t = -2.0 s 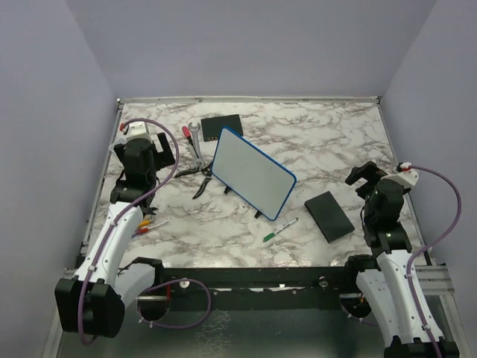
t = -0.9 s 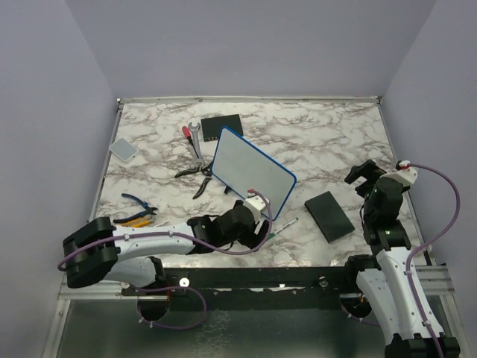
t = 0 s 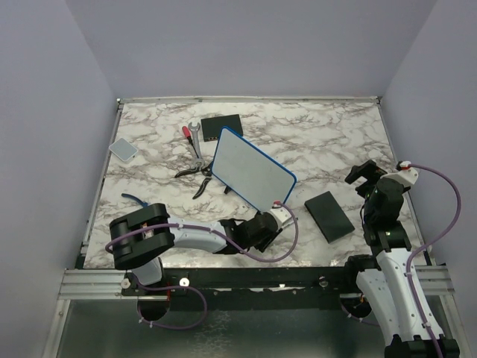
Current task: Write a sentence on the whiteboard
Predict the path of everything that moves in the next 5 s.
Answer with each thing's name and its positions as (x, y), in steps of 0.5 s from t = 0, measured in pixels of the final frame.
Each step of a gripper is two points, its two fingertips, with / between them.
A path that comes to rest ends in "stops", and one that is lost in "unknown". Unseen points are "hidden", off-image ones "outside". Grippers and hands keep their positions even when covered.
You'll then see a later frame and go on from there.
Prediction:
white marker: (283, 227) hidden (293, 193) (283, 191) (279, 192) (278, 193) (278, 193) (278, 193) (273, 189) (274, 168) (272, 159)
green marker cap: hidden hidden hidden hidden hidden hidden hidden hidden (256, 192) (255, 164) (254, 155)
robot's left gripper: (266, 234)/(271, 240) (270, 240)/(270, 240) (276, 213)/(276, 213) (256, 200)/(256, 200) (256, 201)/(256, 201) (256, 201)/(256, 201) (256, 201)/(256, 201) (257, 202)/(257, 202) (238, 165)/(253, 189) (240, 154)/(253, 169) (248, 150)/(252, 159)
robot's right gripper: (356, 166)/(378, 182) (351, 165)/(374, 179) (329, 149)/(351, 149) (304, 171)/(309, 166) (287, 191)/(287, 186) (280, 192)/(281, 189) (278, 193)/(279, 190) (278, 193)/(278, 191) (278, 187)/(278, 187) (282, 167)/(282, 166) (281, 158)/(281, 157)

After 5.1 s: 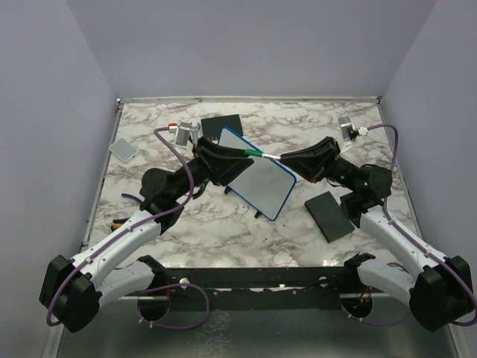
white marker: (271, 157) (270, 157) (270, 160) (270, 160) (270, 161) (277, 158) (294, 145) (300, 148) (304, 148) stops
green marker cap: (253, 153) (252, 154) (251, 157) (248, 157) (227, 145) (213, 155) (200, 205) (198, 223) (208, 222) stops
robot's left gripper: (249, 151)/(252, 157) (252, 152)/(253, 154) (253, 151)/(254, 154) (252, 151)/(252, 151) (228, 140)/(228, 140) (211, 141)/(211, 142) (200, 201)/(200, 201) (195, 221)/(199, 217) (181, 200)/(200, 192) (217, 187)/(234, 190) (222, 186)/(236, 190)
robot's right gripper: (281, 158)/(281, 156) (279, 157)/(279, 155) (278, 160)/(278, 158) (278, 160)/(278, 159) (282, 161)/(282, 160) (290, 159)/(290, 158) (305, 150)/(306, 149) (309, 152)/(311, 151) (314, 152)/(315, 151) stops

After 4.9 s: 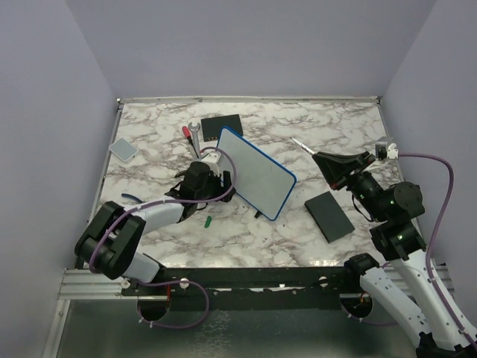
white marker: (306, 148) (305, 148) (304, 149) (302, 150) (292, 156) (272, 167) (252, 174) (245, 166) (244, 166) stops
blue-framed whiteboard: (253, 173) (254, 173) (268, 172) (274, 172) stops
robot's left gripper: (221, 187)/(235, 190) (227, 192)/(239, 196) (248, 203)/(259, 209) (248, 206)/(261, 212) (228, 176)/(243, 180) (215, 163)/(228, 169) (221, 165)/(229, 170) (227, 167)/(231, 169) stops
robot's right gripper: (315, 153)/(316, 152) (314, 153)/(315, 152) (313, 153)/(314, 152) (312, 154)/(314, 153) (305, 157)/(306, 156) (276, 170)/(277, 169) (259, 173)/(260, 172) (251, 167)/(252, 166) (249, 167)/(250, 166) stops

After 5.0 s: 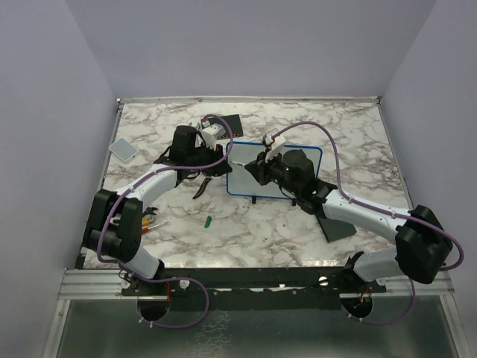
white marker: (241, 164) (243, 155) (244, 159) (244, 163) (245, 162) (249, 155) (251, 156) (250, 161) stops
robot's right gripper: (248, 164)/(249, 163) (249, 155)/(251, 154) (250, 157)/(252, 156) (250, 165)/(252, 164) (252, 163)/(253, 162) (254, 154)/(256, 154) (256, 159)/(258, 158) (255, 163)/(256, 162) (257, 163)/(258, 162) stops

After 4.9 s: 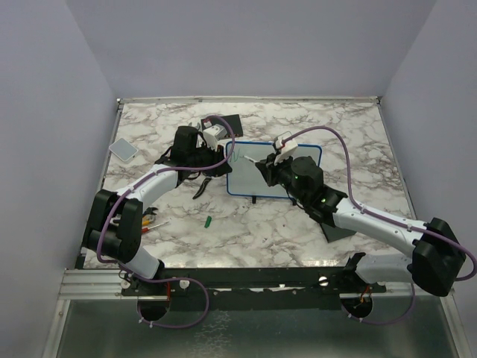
white marker: (253, 160) (248, 161) (250, 166) (254, 167) (256, 163) (256, 161) (258, 168) (260, 164) (262, 160) (263, 164) (264, 168)
robot's right gripper: (259, 161)/(260, 161) (255, 162)/(256, 161) (255, 168)/(256, 167) (260, 167)/(262, 167) (263, 164)/(264, 163) (263, 163)/(264, 162) (265, 171)/(266, 171) (266, 168)/(268, 168) (268, 162)/(269, 161) (270, 167)/(271, 167) (271, 172)/(272, 171)

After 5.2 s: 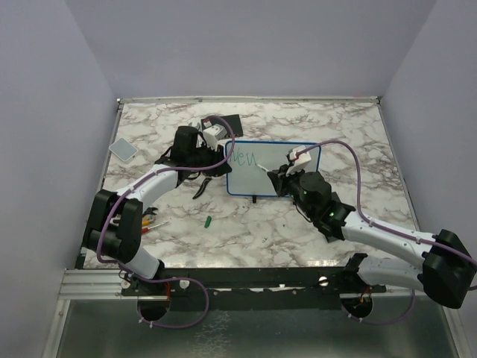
white marker: (265, 169) (266, 161) (271, 159) (276, 165) (275, 167) (271, 170) (275, 169) (279, 165) (281, 157) (280, 163) (279, 173)
robot's right gripper: (271, 171)/(272, 170) (273, 161)/(274, 160) (278, 160)/(280, 159) (282, 169)/(284, 168) (282, 168)/(284, 168) (276, 172)/(277, 171) (281, 171)/(283, 171) (285, 168)/(287, 168) (286, 160)/(288, 160) (286, 167)/(287, 167) (285, 175)/(287, 175)

